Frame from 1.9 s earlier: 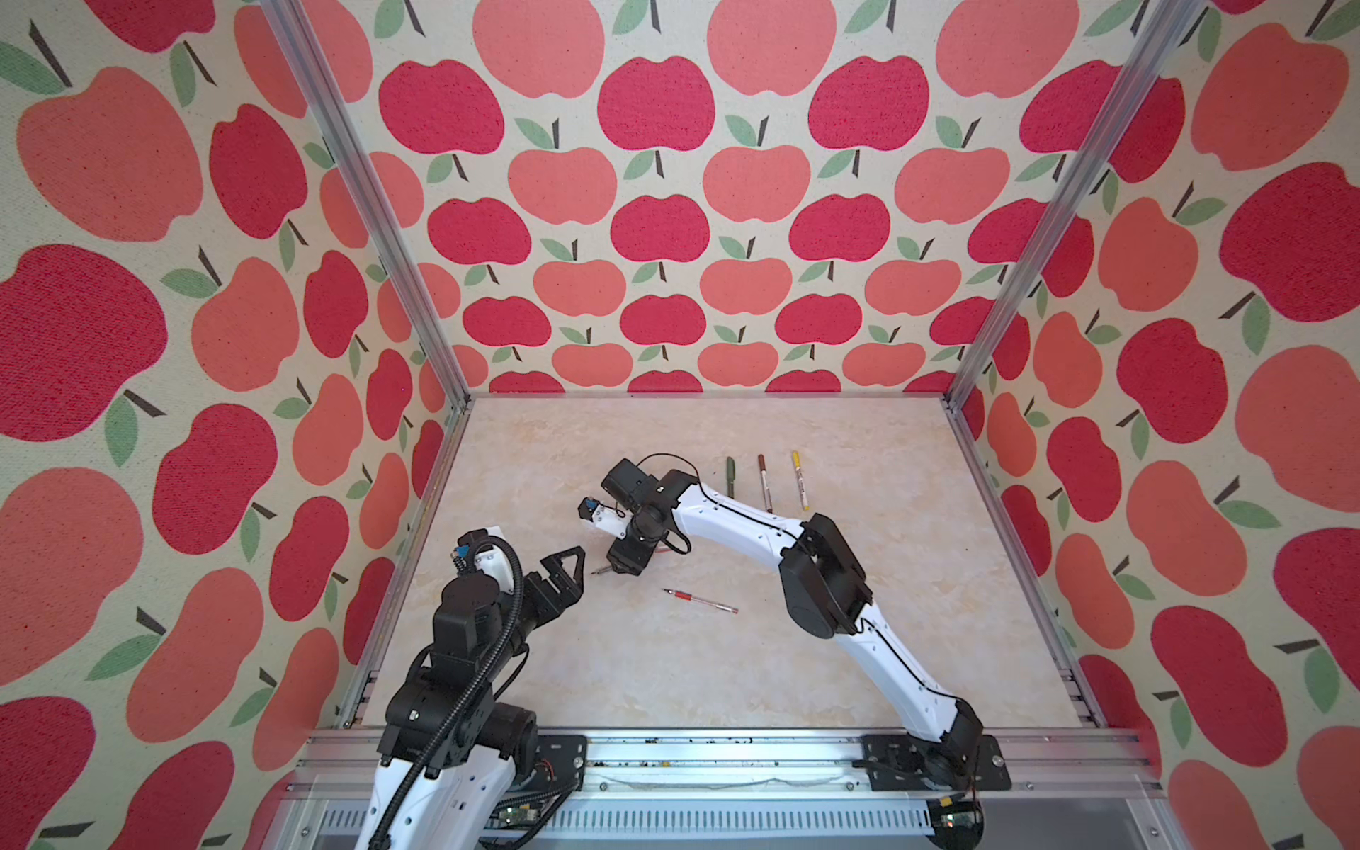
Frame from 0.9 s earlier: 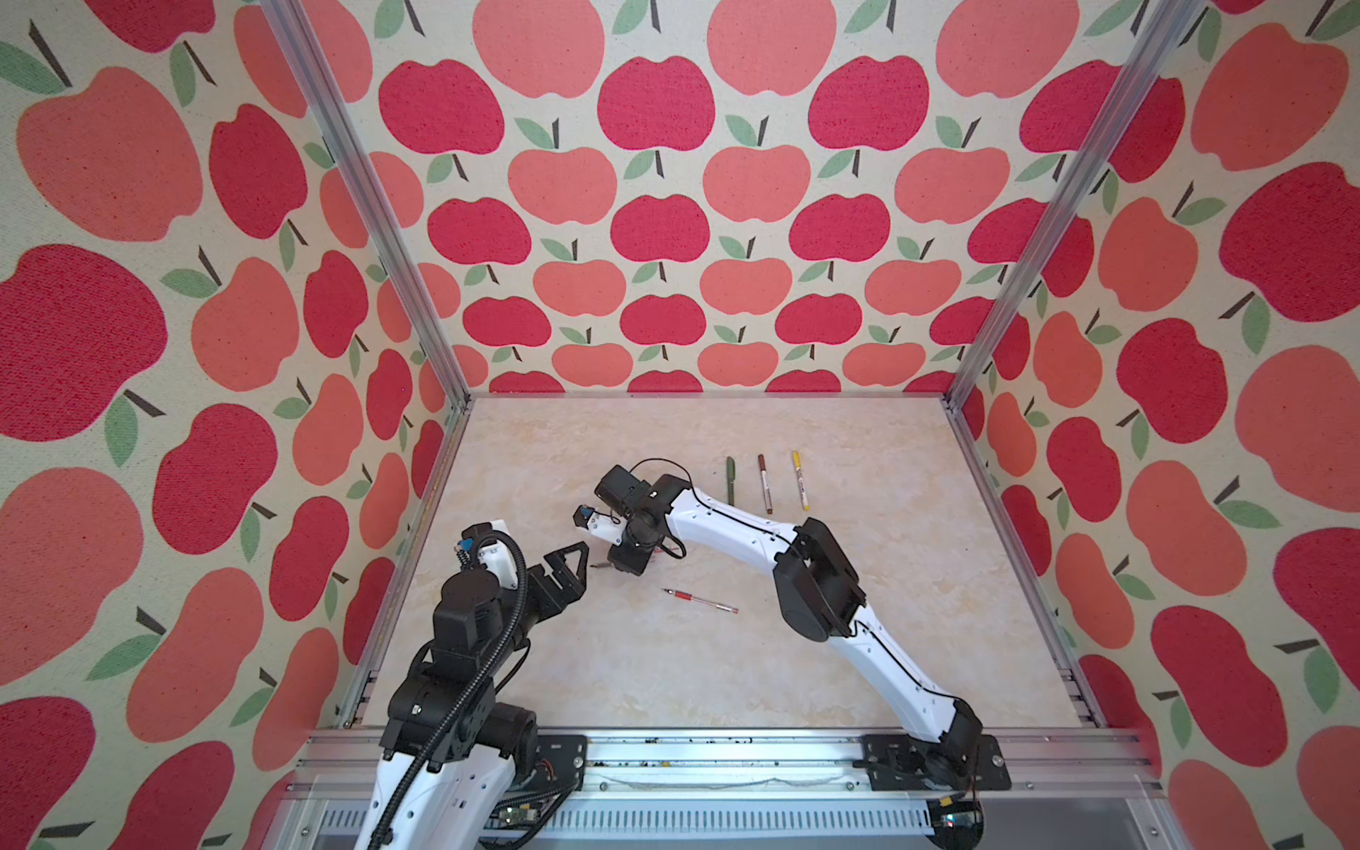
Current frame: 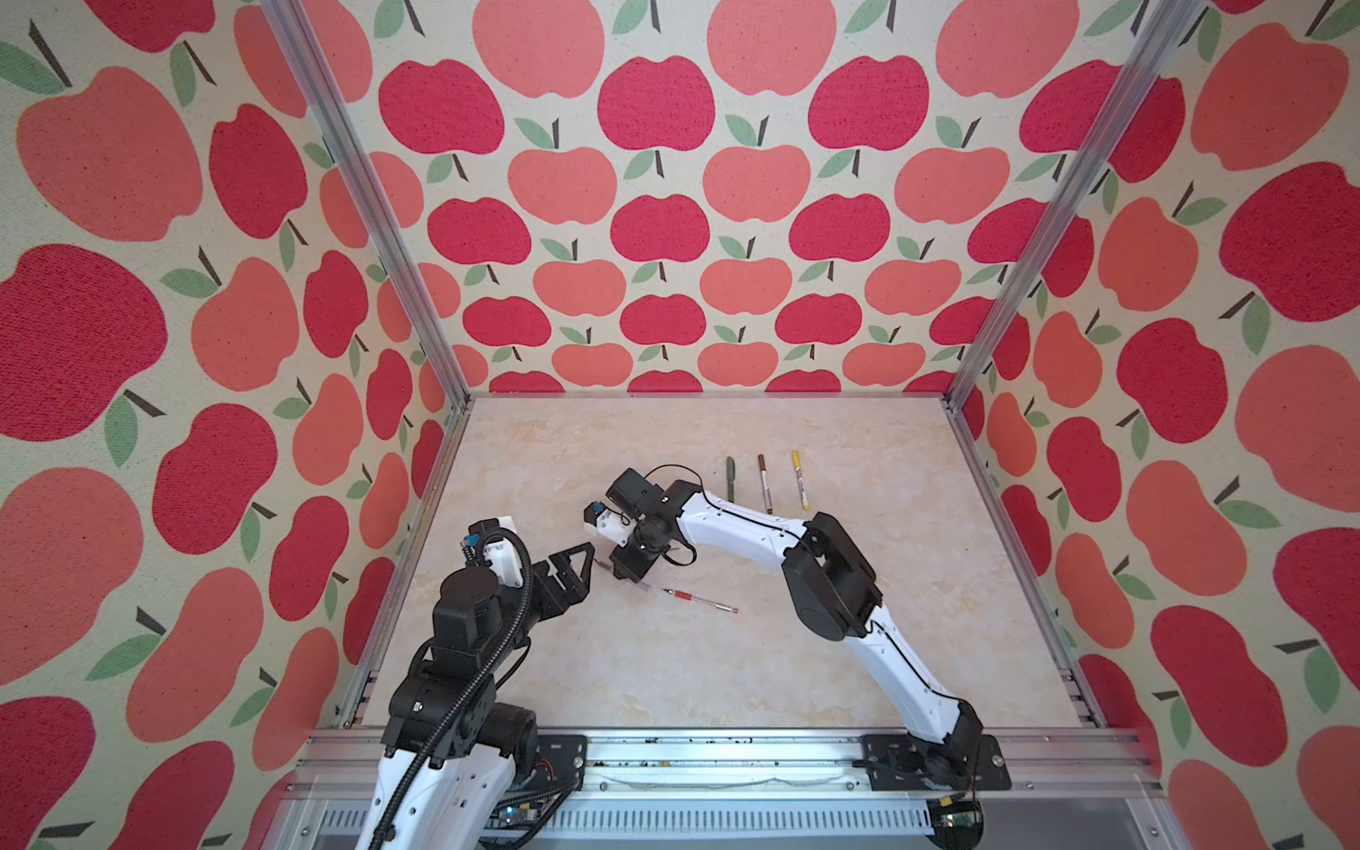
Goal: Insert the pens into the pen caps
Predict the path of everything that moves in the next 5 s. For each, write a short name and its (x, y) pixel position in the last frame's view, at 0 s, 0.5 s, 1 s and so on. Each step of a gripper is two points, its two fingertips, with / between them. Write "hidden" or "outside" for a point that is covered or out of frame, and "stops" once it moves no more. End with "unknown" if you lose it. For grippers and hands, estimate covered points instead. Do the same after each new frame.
pink pen: (627, 576) (648, 531) (669, 487) (672, 487) (663, 484) (661, 483) (659, 484) (657, 486) (643, 506) (638, 529) (638, 540)
left gripper: (591, 544)/(557, 557) (619, 533)/(595, 542) (648, 523)/(633, 527) (663, 506)/(648, 510) (672, 499)/(659, 504) (675, 496)/(664, 500) (674, 495)/(667, 499) (672, 498)/(669, 501) (660, 521)/(658, 523) (653, 545)/(651, 548) (653, 556)/(650, 558)
right gripper: (623, 574)/(629, 578) (642, 527)/(647, 531) (661, 480)/(665, 484) (663, 478)/(667, 482) (657, 476)/(659, 480) (655, 474)/(657, 479) (653, 475)/(655, 480) (652, 476)/(658, 480) (678, 470)/(686, 476) (680, 495)/(693, 503) (683, 507)/(697, 514)

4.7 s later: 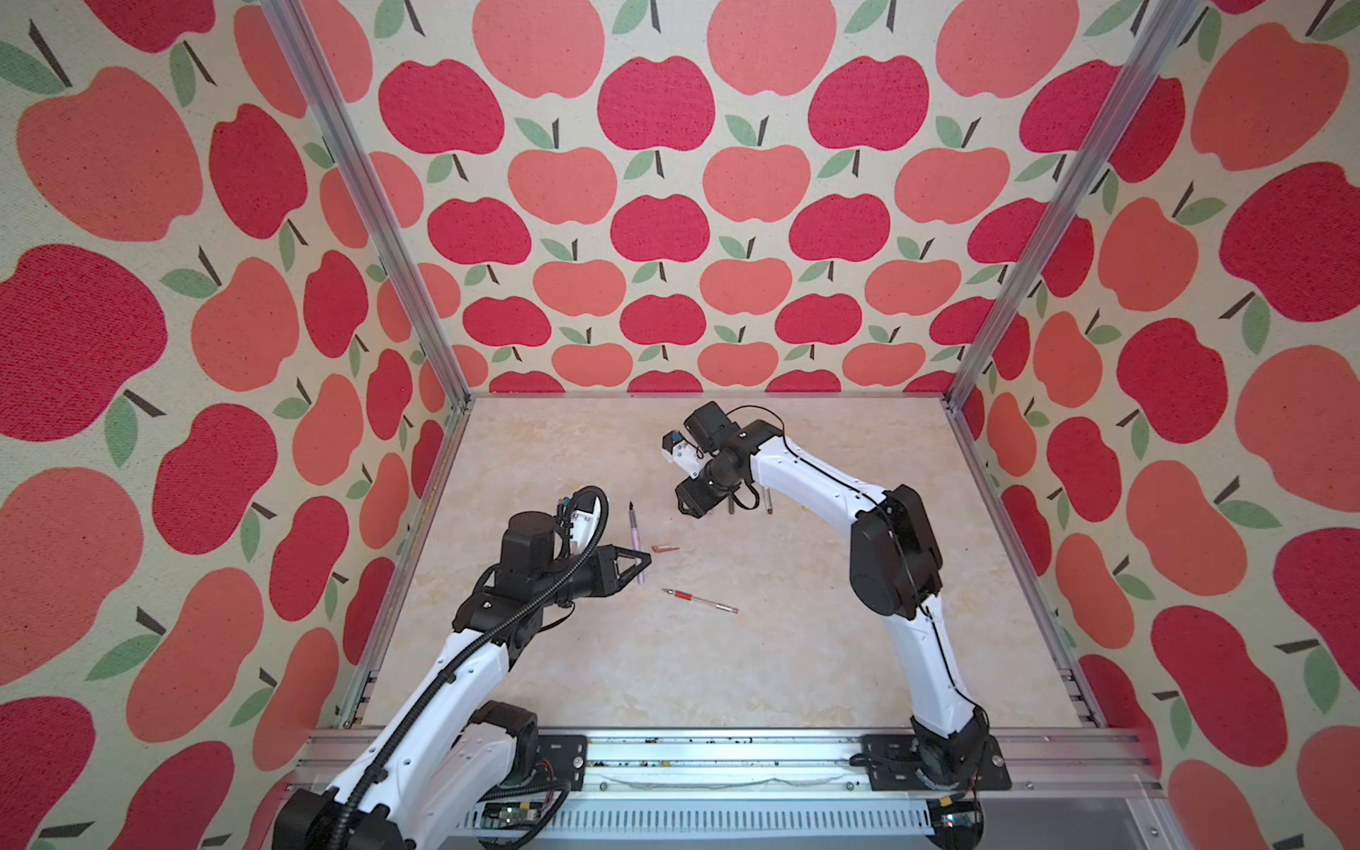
pink pen: (635, 540) (640, 540) (648, 544) (654, 544) (659, 548) (664, 552) (673, 557) (692, 558) (697, 550) stops
pink pen cap: hidden (699, 512) hidden hidden hidden hidden (712, 475) (704, 471) (692, 477) stops
left gripper: (650, 557)/(648, 559) (655, 555)/(652, 557) (661, 557)/(659, 559) (666, 557)/(664, 559) (671, 562)/(669, 564) (675, 568)/(673, 570) (686, 572)/(684, 574) (707, 572)/(704, 575) stops
right gripper: (680, 508)/(695, 516) (686, 506)/(699, 512) (691, 512)/(699, 516) (693, 516)/(699, 520) (700, 504)/(706, 508) (708, 490)/(715, 494) (709, 474)/(715, 478) (699, 468)/(703, 473) (687, 475)/(690, 479) stops

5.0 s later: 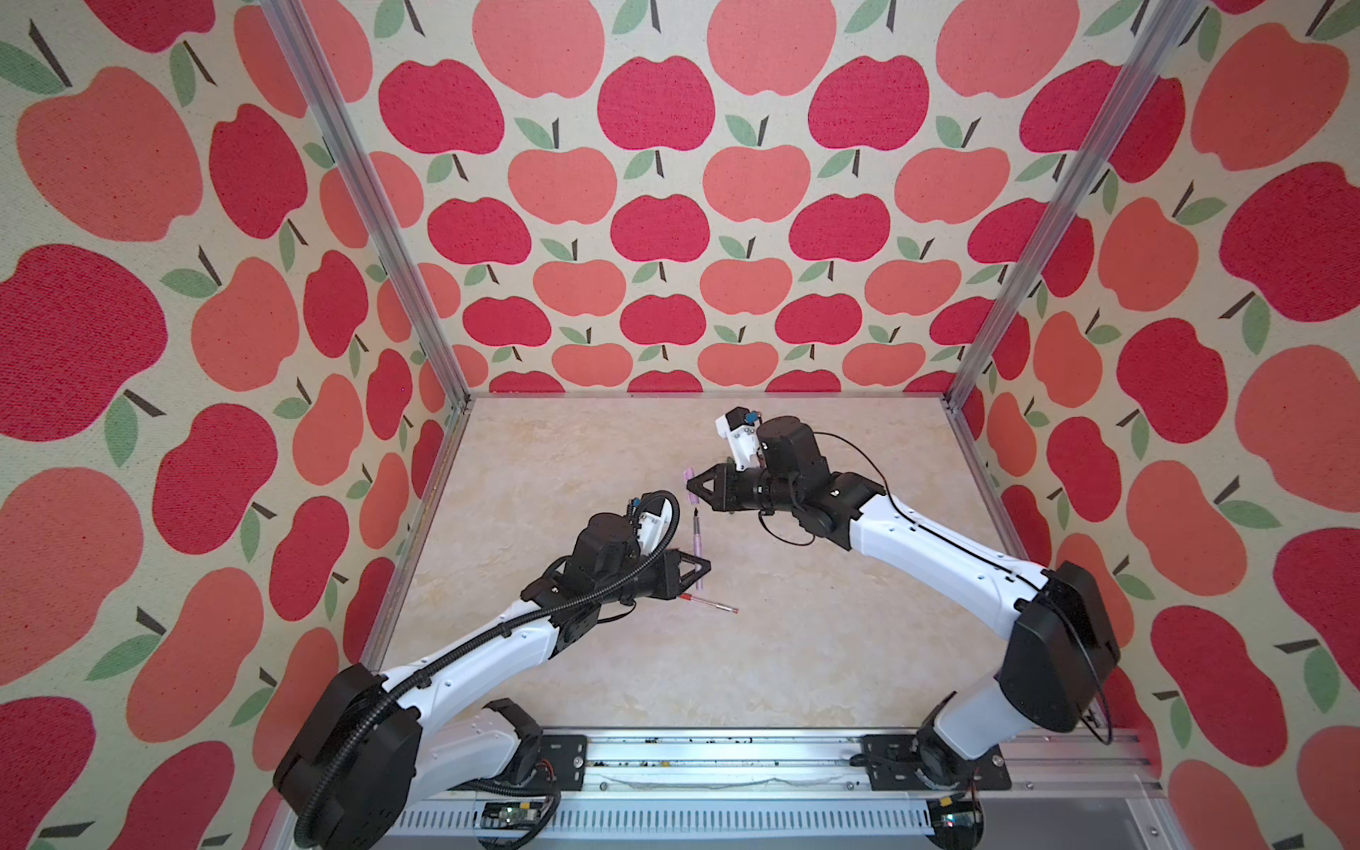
pink pen cap: (691, 484) (691, 489) (691, 495) (689, 500) (686, 501) (684, 500) (688, 512) (701, 524) (703, 526) (701, 519) (698, 508)
right gripper: (686, 482)/(688, 487) (686, 487)/(688, 491) (686, 493)/(688, 497) (683, 497)/(685, 501) (680, 500)/(683, 504) (677, 504)/(681, 506) (687, 497)/(696, 502) (702, 502)/(714, 507) (697, 509)/(709, 511) (686, 511)/(696, 516) (685, 504)/(689, 508)

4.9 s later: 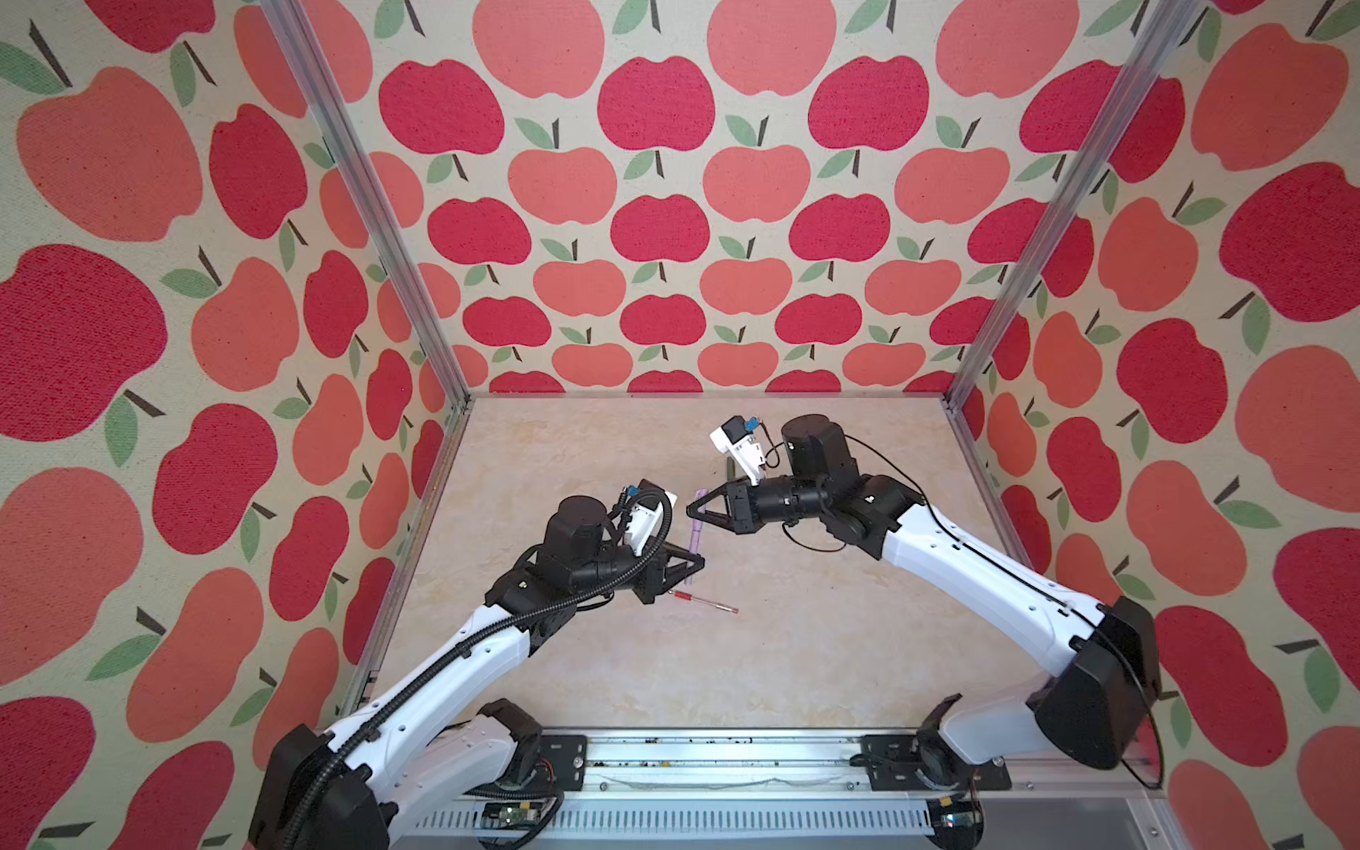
pink pen: (695, 546) (688, 524) (682, 504) (682, 495) (667, 478) (674, 492) (686, 488) (693, 485) (698, 486) stops
pink pen cap: (699, 512) (692, 490) (686, 470) (686, 461) (665, 444) (672, 464) (685, 463) hidden hidden hidden hidden
left gripper: (706, 561)/(703, 563) (699, 540)/(696, 542) (693, 521)/(691, 523) (693, 512)/(691, 514) (680, 493)/(678, 495) (687, 504)/(683, 508) (694, 499)/(687, 501) (699, 496)/(691, 497) (703, 496)/(695, 497) stops
right gripper: (686, 508)/(691, 512) (678, 488)/(684, 491) (672, 467)/(678, 472) (672, 461)/(680, 463) (667, 484)/(680, 487) (720, 477)/(742, 467) (782, 494)/(805, 496) (813, 506)/(837, 515) (822, 510)/(847, 519) (831, 513)/(856, 524) (834, 514)/(860, 525)

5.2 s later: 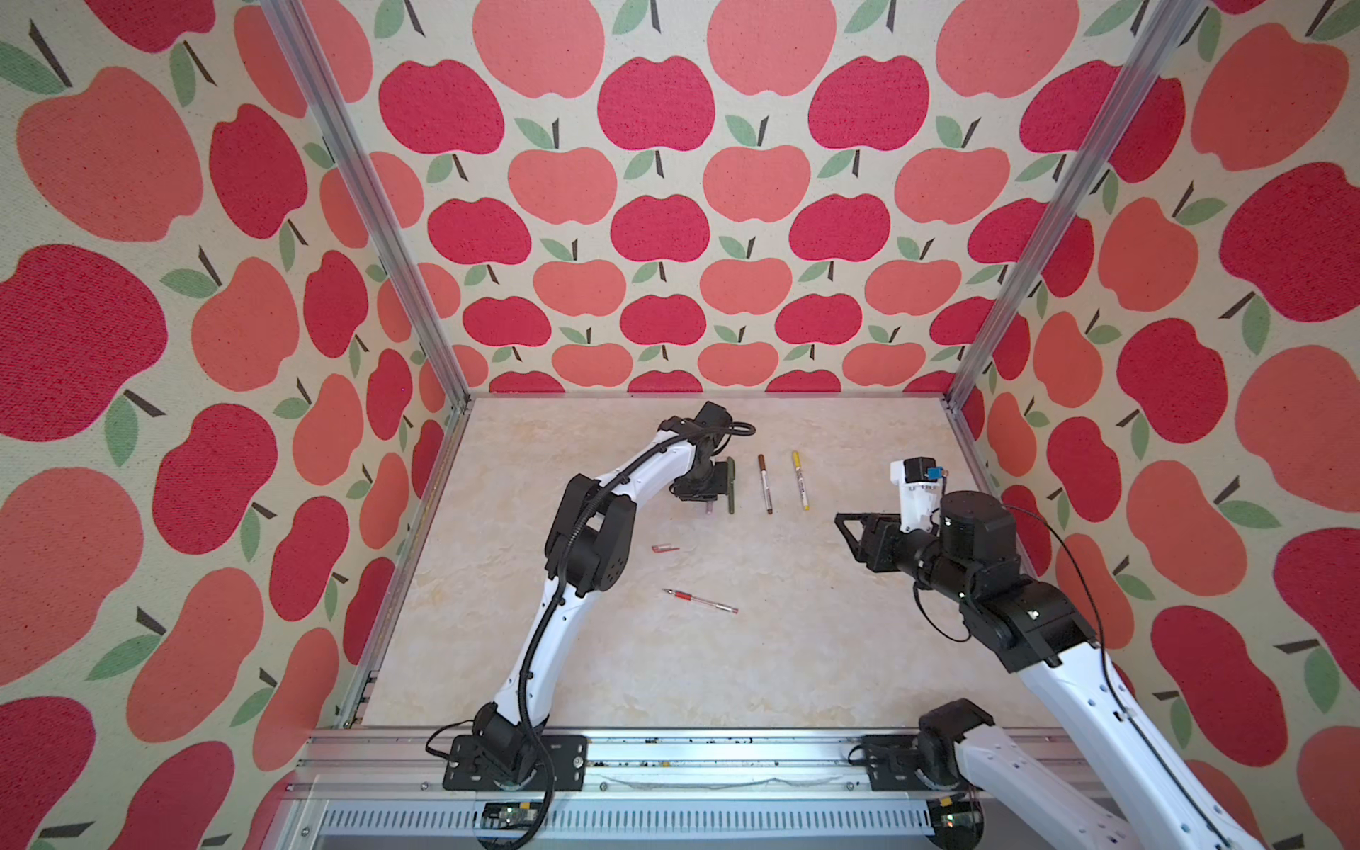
red pen: (699, 601) (699, 601) (699, 601) (699, 601) (699, 601) (699, 601) (699, 601) (700, 601) (701, 600) (705, 554) (694, 518)
left gripper: (712, 495)/(703, 495) (715, 495)/(706, 495) (712, 495)/(701, 495) (711, 496)/(692, 496) (666, 493)/(640, 494) (610, 488)/(579, 490) (602, 510)/(567, 512) (603, 516)/(567, 518) (605, 515)/(568, 518) (621, 517)/(590, 524) (652, 525)/(631, 532)
right gripper: (835, 514)/(861, 525) (836, 514)/(861, 525) (837, 515)/(863, 526) (833, 520)/(859, 530) (776, 544)/(799, 554) (707, 571)/(726, 583) (677, 590)/(695, 599) (673, 599)/(687, 605) (678, 593)/(686, 599) (690, 538)/(697, 544) (684, 496)/(689, 501)

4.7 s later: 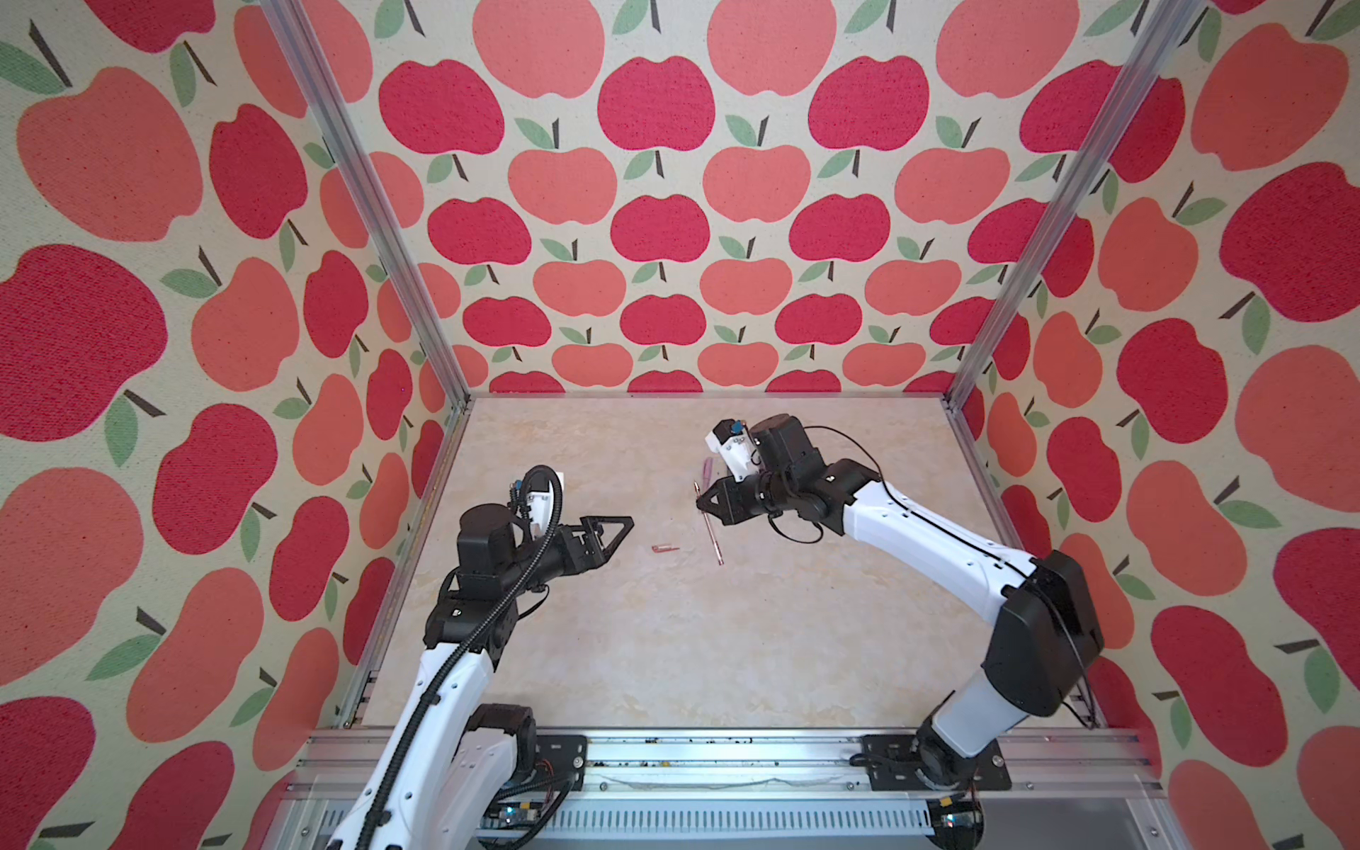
red pen: (708, 523) (685, 515) (669, 517) (664, 521) (650, 522) (618, 537) (601, 547) stops
left gripper: (631, 518)/(603, 527) (666, 529)/(649, 536) (679, 530)/(670, 535) (678, 526)/(674, 530) (665, 526)/(663, 529) (634, 541)/(630, 543) (617, 552)/(613, 554) stops
right gripper: (697, 504)/(703, 508) (676, 491)/(679, 496) (661, 490)/(664, 495) (655, 493)/(660, 497) (656, 498)/(664, 501) (664, 517)/(680, 524) (665, 533)/(683, 542) (658, 544)/(673, 550) (658, 551)/(671, 556) (664, 557)/(675, 561) (669, 561)/(678, 565)

